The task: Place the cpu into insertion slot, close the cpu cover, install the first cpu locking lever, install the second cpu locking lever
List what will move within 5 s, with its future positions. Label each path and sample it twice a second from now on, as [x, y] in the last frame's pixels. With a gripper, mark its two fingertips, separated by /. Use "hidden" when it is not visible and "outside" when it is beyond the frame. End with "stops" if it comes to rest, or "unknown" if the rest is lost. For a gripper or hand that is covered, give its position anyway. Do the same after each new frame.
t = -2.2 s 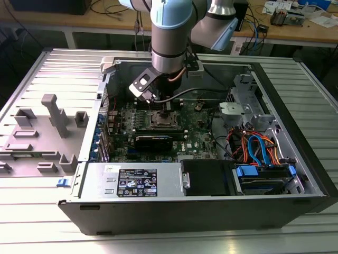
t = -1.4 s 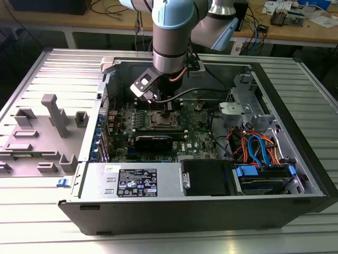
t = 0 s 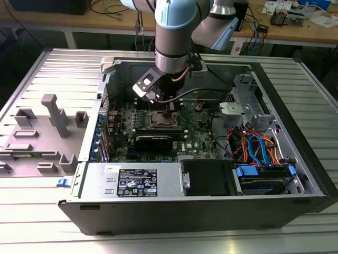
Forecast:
gripper: [167, 116]/[167, 116] [167, 114]/[167, 114] [167, 111]/[167, 111] [167, 107]/[167, 107] [167, 104]/[167, 104] [167, 102]/[167, 102] [167, 100]/[167, 100] stops

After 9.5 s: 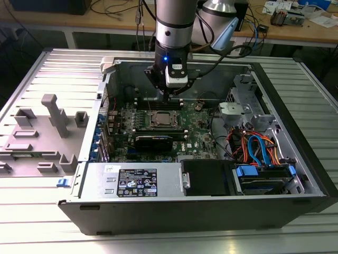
gripper: [166, 101]/[166, 101] [166, 101]/[166, 101] [166, 101]/[166, 101] [166, 101]/[166, 101] [166, 102]/[166, 102] [166, 102]/[166, 102] [166, 102]/[166, 102] [166, 102]/[165, 102] [165, 102]/[165, 102] [160, 102]/[160, 102] [157, 102]/[157, 102]

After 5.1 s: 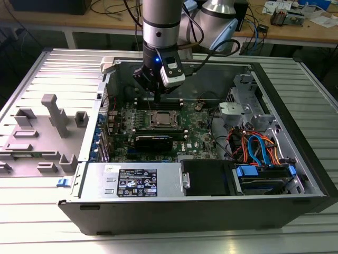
gripper: [157, 102]/[157, 102] [157, 102]/[157, 102] [157, 102]/[157, 102] [154, 102]/[153, 102] [149, 102]/[149, 102] [148, 102]/[147, 102] [145, 102]/[144, 102] [143, 102]/[142, 102] stops

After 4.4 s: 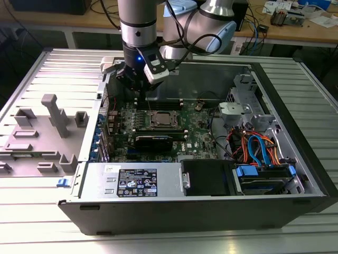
metal cpu locking lever: [149, 103] [149, 103] [149, 103] [149, 103] [149, 103] [149, 103] [152, 103] [156, 104] stops
gripper: [143, 100]/[142, 100] [143, 100]/[142, 100] [142, 100]/[142, 100] [142, 99]/[142, 99] [142, 98]/[142, 98] [144, 97]/[143, 97] [147, 98]/[147, 98] [151, 98]/[151, 98] [154, 99]/[154, 99] [157, 99]/[157, 99] [159, 100]/[158, 100]

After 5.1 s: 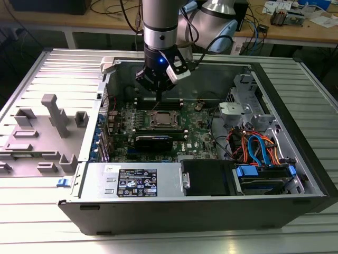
metal cpu locking lever: [157, 104] [158, 104] [158, 104] [158, 104] [159, 105] [160, 106] [161, 107] [162, 108] stops
gripper: [159, 100]/[158, 100] [159, 99]/[158, 99] [159, 99]/[158, 99] [160, 99]/[159, 99] [161, 100]/[161, 100] [163, 101]/[163, 101] [165, 102]/[165, 102] [167, 104]/[166, 104] [169, 109]/[169, 109] stops

